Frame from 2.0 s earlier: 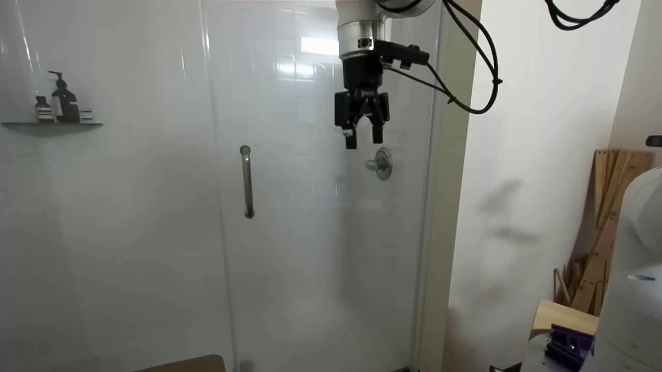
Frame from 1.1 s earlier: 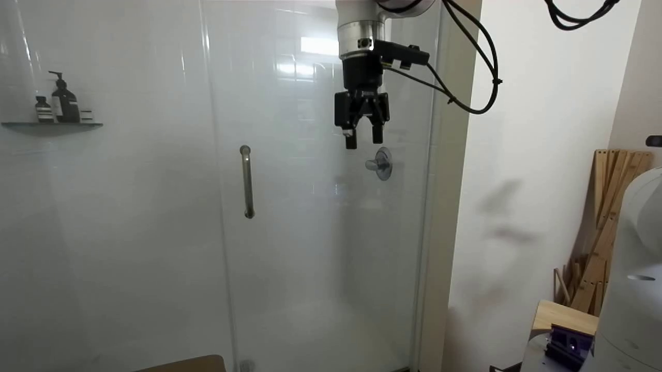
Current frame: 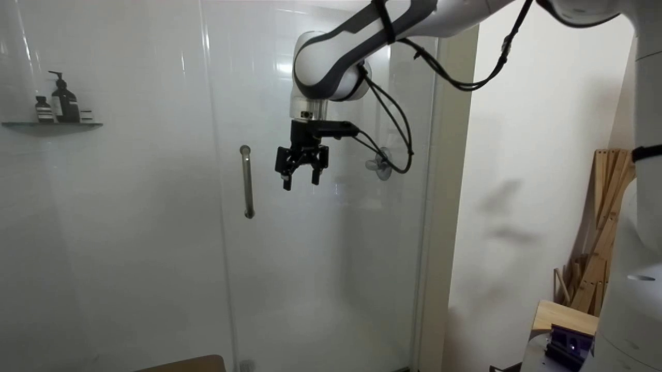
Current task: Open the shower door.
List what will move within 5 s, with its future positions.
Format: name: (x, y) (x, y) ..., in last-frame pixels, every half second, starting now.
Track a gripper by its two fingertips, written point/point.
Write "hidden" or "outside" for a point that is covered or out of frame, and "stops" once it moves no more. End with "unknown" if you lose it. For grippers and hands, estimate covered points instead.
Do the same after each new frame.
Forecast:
gripper: (315, 184)/(289, 189) (296, 187)/(270, 191) (293, 179)/(268, 184) (278, 179)/(255, 185) (259, 179)/(237, 182) (244, 174)/(225, 172) (237, 173)/(222, 164) stops

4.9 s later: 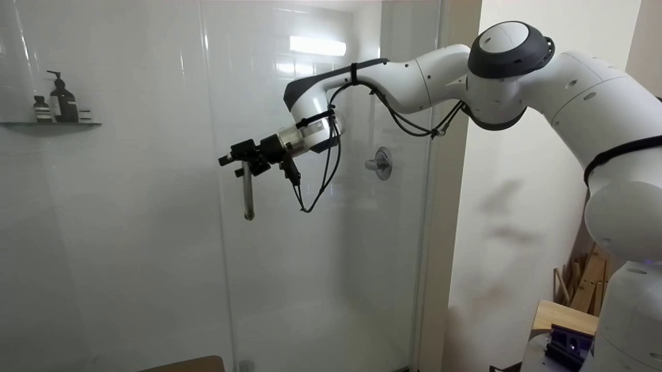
glass shower door with metal handle: (323, 186) (324, 187) (326, 188) (328, 189) (329, 189) (331, 189) (334, 190) (339, 191) (344, 191) (351, 192) (360, 193)
gripper: (234, 175)/(221, 163) (237, 179)/(223, 166) (244, 183)/(230, 171) (254, 188)/(240, 178) (256, 188)/(241, 179) (257, 189)/(242, 180) (262, 191)/(252, 180) (278, 196)/(272, 184) (289, 199)/(286, 186) (302, 202)/(305, 185) (320, 205)/(328, 186)

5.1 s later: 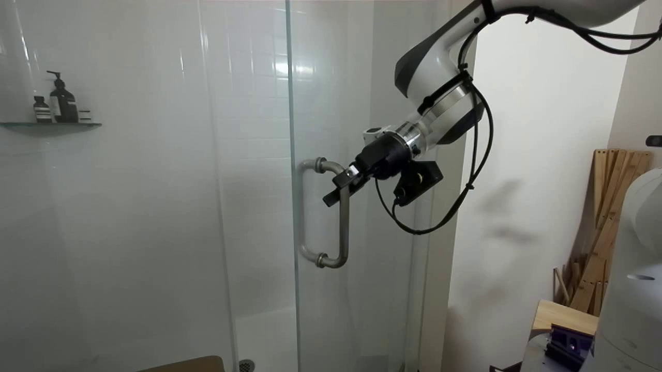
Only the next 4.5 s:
glass shower door with metal handle: (363, 193) (366, 193) (379, 194) (396, 195) (413, 195) stops
gripper: (325, 206)/(336, 187) (332, 206)/(345, 187) (339, 207)/(353, 186) (381, 208)/(407, 182) (412, 202)/(445, 172) (415, 196)/(445, 172) (423, 198)/(446, 185) (421, 180)/(433, 178) (442, 177)/(448, 186) (466, 173)/(470, 186)

